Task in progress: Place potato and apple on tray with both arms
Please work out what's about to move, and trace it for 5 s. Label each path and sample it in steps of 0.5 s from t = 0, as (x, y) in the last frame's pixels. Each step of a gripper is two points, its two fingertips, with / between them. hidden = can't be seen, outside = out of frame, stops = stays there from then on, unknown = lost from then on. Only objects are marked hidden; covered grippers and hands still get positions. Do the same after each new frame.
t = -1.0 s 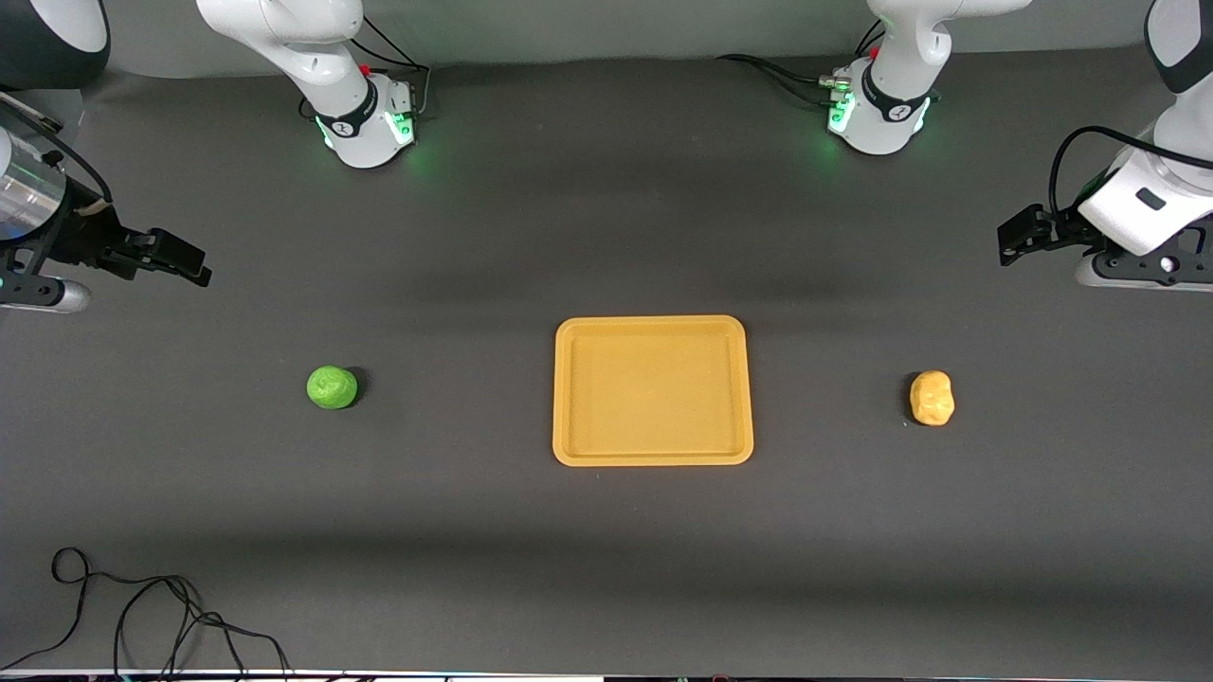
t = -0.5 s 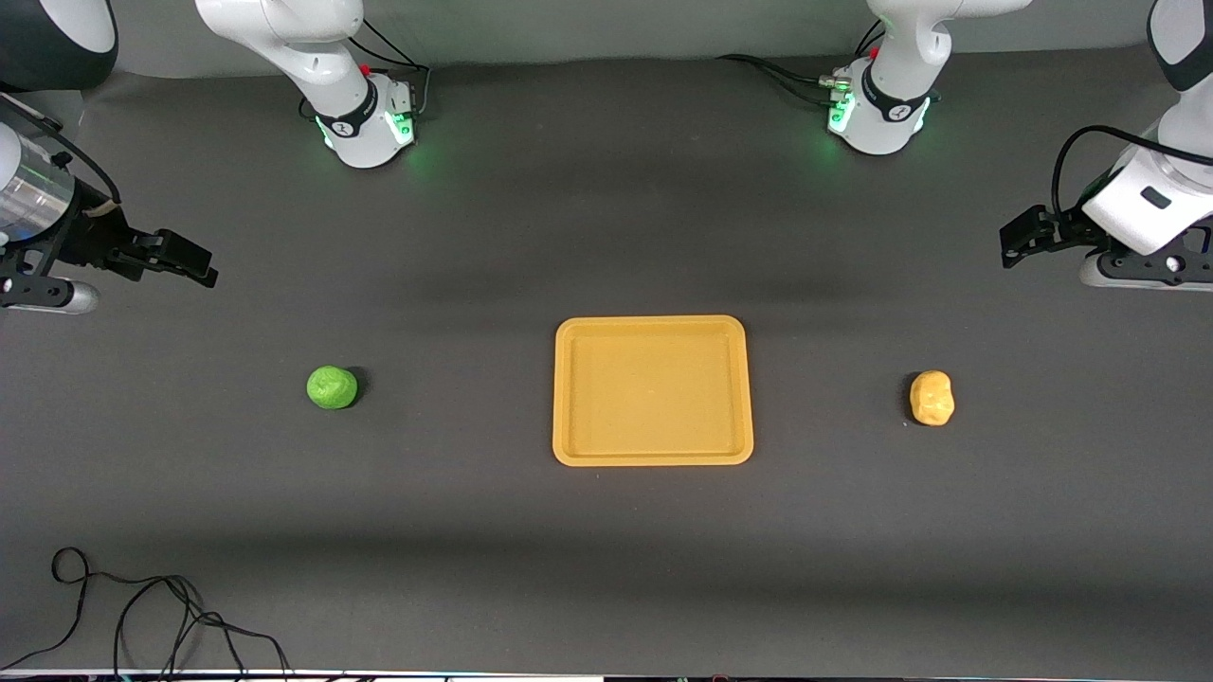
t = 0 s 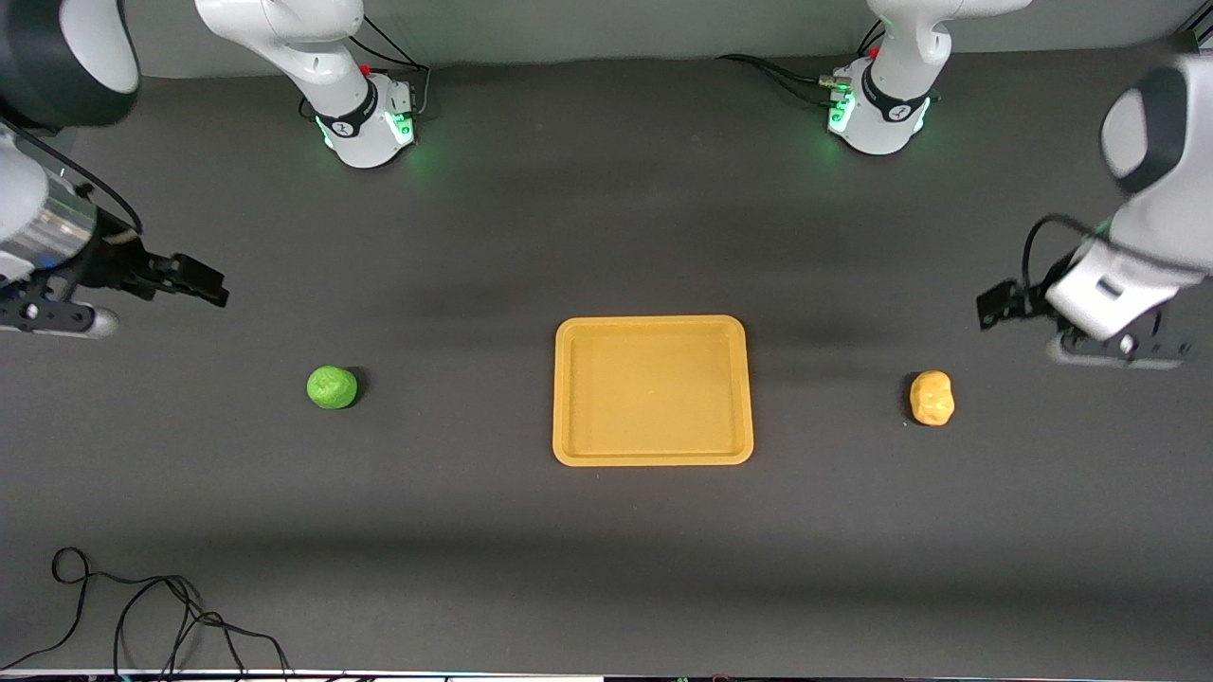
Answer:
green apple: (332, 386) (332, 386) (332, 386) (332, 386) (333, 386) (335, 385) (338, 383) (377, 388) (463, 403) (541, 400) (611, 388)
yellow potato: (931, 398) (931, 398) (931, 398) (931, 398) (931, 398) hidden hidden hidden hidden (722, 383) (722, 383)
robot's left gripper: (985, 325)/(1056, 327) (936, 389)/(994, 391) (916, 401)/(968, 404) (923, 403)/(956, 405) (917, 402)/(951, 401) (817, 365)/(853, 358) (712, 361)/(745, 354) (698, 378)/(728, 371) (695, 383)/(739, 374) (748, 392)/(803, 378) (914, 362)/(982, 355)
robot's right gripper: (157, 295)/(223, 301) (208, 336)/(267, 342) (263, 370)/(313, 377) (301, 382)/(348, 387) (308, 382)/(347, 385) (289, 372)/(333, 375) (320, 378)/(364, 380) (361, 381)/(405, 386) (436, 400)/(478, 412) (531, 394)/(572, 410) (599, 372)/(637, 385)

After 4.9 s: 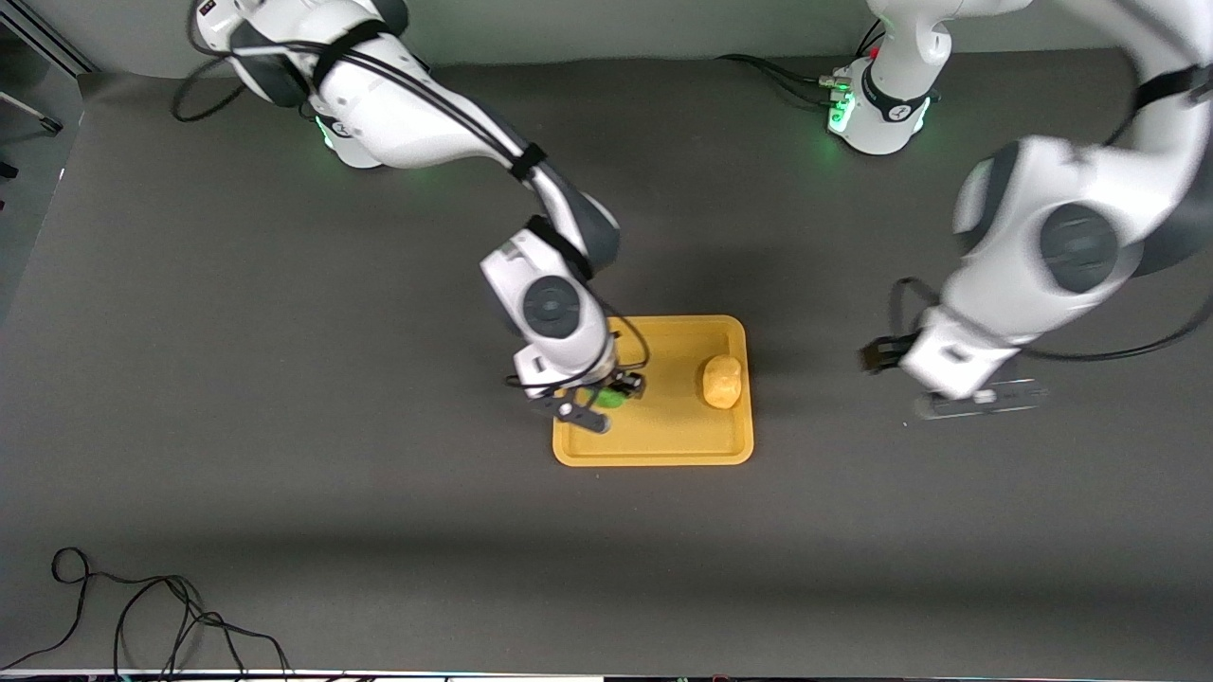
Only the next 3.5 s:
robot's left gripper: (877, 368)/(942, 359) (968, 336)/(1041, 332) (1012, 319)/(1086, 318) (1011, 318)/(1085, 318) (1022, 312)/(1097, 312) (1032, 304)/(1109, 304) (1051, 269)/(1133, 266) (1025, 270)/(1102, 269)
robot's right gripper: (589, 378)/(627, 392) (598, 373)/(635, 385) (590, 378)/(632, 392) (533, 403)/(588, 419) (366, 381)/(428, 398) (237, 337)/(300, 353) (134, 288)/(200, 298) (129, 282)/(198, 288)

